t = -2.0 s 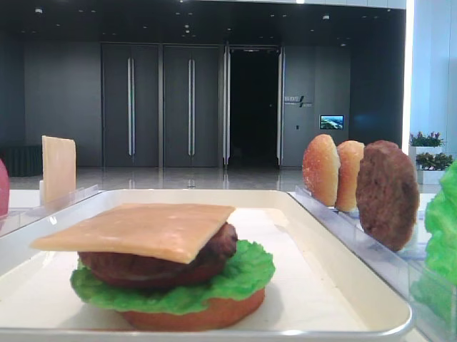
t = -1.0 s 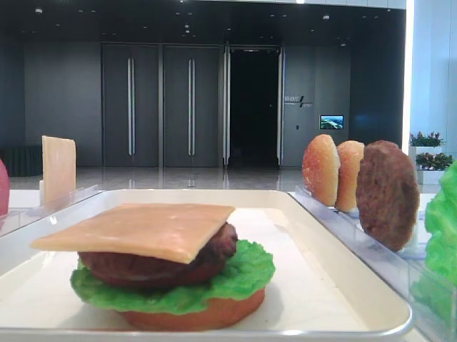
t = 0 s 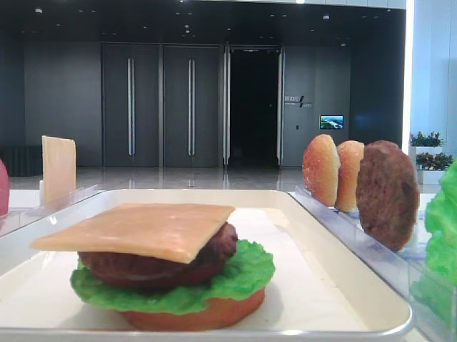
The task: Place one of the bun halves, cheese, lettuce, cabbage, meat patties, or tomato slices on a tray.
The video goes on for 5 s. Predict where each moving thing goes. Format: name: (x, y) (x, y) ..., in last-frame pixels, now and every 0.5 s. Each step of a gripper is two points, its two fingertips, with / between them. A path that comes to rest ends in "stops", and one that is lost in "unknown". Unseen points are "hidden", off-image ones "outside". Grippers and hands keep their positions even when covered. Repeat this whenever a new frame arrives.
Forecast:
robot's right gripper: outside outside outside outside (405, 89)/(444, 94) (323, 82)/(362, 90) (290, 89)/(328, 99) (293, 112)/(330, 121) (296, 133)/(333, 141) (296, 148)/(329, 155) (309, 153)/(326, 156)

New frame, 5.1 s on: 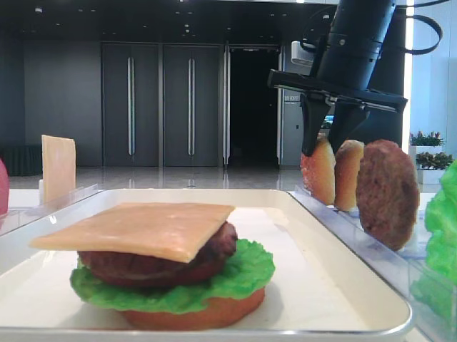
sesame top bun half: (318, 170) (318, 164) (318, 111) (266, 54) (203, 70) (164, 79) (126, 125) (96, 171) (103, 173) (117, 185) (129, 202)
robot's right gripper: (310, 153)/(326, 156) (310, 147)/(327, 150) (311, 91)/(327, 95) (264, 18)/(281, 33) (219, 29)/(242, 55) (172, 17)/(194, 50) (121, 54)/(142, 92) (119, 104)/(140, 140) (122, 106)/(142, 141) (155, 103)/(195, 158) (242, 99)/(283, 139)

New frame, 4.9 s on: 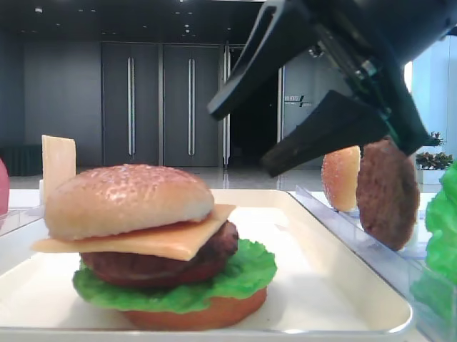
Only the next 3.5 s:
robot's right gripper: (221, 113)/(262, 156) (346, 22)/(381, 56) outside outside outside outside outside outside

